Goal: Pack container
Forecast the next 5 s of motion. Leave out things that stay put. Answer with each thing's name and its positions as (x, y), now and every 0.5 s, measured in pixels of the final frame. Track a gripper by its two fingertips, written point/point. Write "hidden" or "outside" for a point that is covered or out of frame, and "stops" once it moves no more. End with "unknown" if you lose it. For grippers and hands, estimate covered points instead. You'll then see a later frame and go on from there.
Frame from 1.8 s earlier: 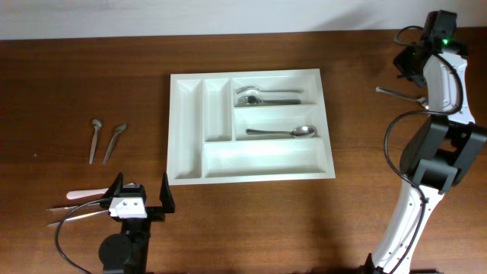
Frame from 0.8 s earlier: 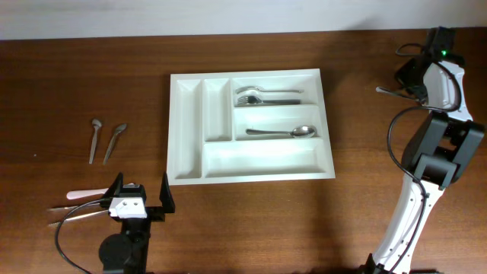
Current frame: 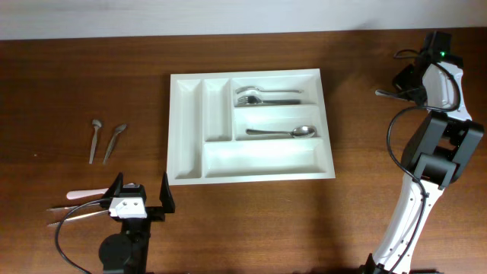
large metal spoon: (409, 99) (411, 112) (413, 121) stops
robot's right gripper: (405, 94)/(405, 94) (402, 111)/(402, 111) (402, 124)/(402, 124) (415, 92)/(426, 101) (414, 92)/(438, 116) (406, 100)/(428, 125) (402, 106)/(424, 130) (401, 107)/(423, 130) (400, 106)/(423, 129) (400, 107)/(423, 130) (402, 110)/(421, 126)

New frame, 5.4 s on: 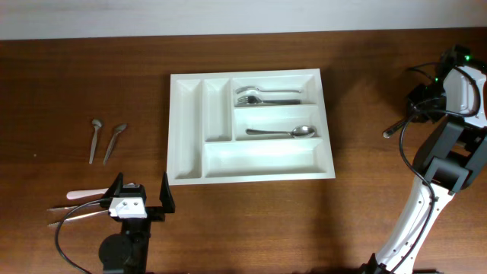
large metal spoon: (411, 118) (412, 118) (397, 102) (367, 91) (319, 93) (293, 101) (285, 112) (276, 123) (273, 127) stops
robot's right gripper: (410, 116)/(414, 120) (411, 117)/(411, 118) (403, 104)/(403, 104) (367, 81)/(367, 81) (312, 90)/(312, 90) (291, 101)/(292, 103) (280, 107)/(281, 111) (293, 105)/(298, 115) (360, 81)/(384, 100) (418, 83)/(462, 102) (401, 147)/(447, 162)

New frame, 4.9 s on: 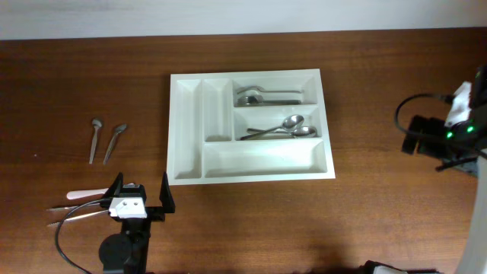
robot's left gripper: (123, 174)/(164, 174) (123, 174)/(164, 174) (114, 177)/(156, 172) (110, 173)/(153, 168) (107, 176)/(150, 168) (97, 202)/(130, 175) (88, 205)/(108, 169) (72, 187)/(92, 146) (69, 213)/(72, 169) (76, 222)/(80, 180) (87, 235)/(88, 196)
robot's right gripper: (405, 144)/(452, 159) (402, 139)/(442, 153) (423, 146)/(461, 164) stops

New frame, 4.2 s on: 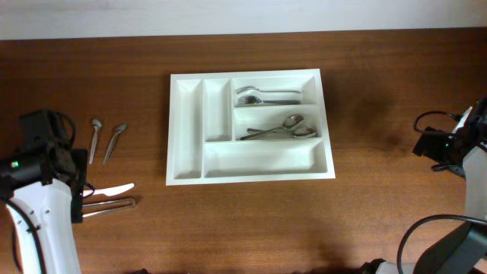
robot's left gripper: (71, 213)/(74, 170) (80, 230)/(85, 189) (88, 235)/(88, 197) (83, 227)/(87, 190) (88, 245)/(88, 208) (84, 240)/(84, 203) (86, 239)/(86, 204) (85, 238)/(85, 202) (87, 238)/(84, 203) stops

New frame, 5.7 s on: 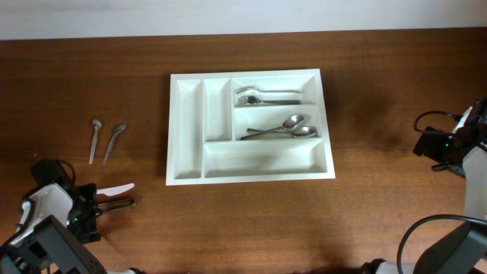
metal tongs: (92, 210) (92, 210) (93, 212) (94, 210) (93, 191) (106, 145) (187, 136) (233, 137) (248, 144) (259, 149) (256, 153)
robot's left gripper: (90, 240)/(87, 205) (94, 237)/(91, 203) (97, 224)/(96, 209) (98, 216)/(98, 213) (93, 195)/(93, 191) (110, 141)/(110, 137) (195, 141)/(195, 137) (247, 146)/(247, 143) (265, 151)/(265, 148) stops

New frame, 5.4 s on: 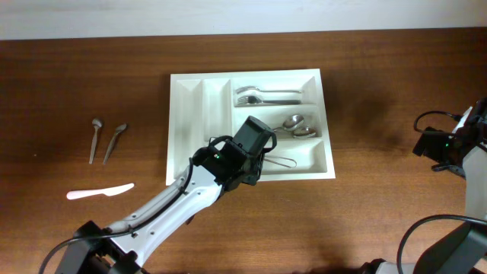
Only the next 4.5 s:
metal tongs: (253, 157) (252, 156) (251, 155) (250, 158) (253, 158) (253, 158) (252, 164) stops
robot's left gripper: (256, 157)/(257, 154) (258, 149)/(259, 146) (255, 155)/(255, 152) (254, 159)/(255, 155) (257, 160)/(258, 154) (256, 161)/(258, 153) (256, 164)/(259, 149) (267, 124)/(276, 107) (202, 95)/(238, 86) (116, 96)/(157, 87)

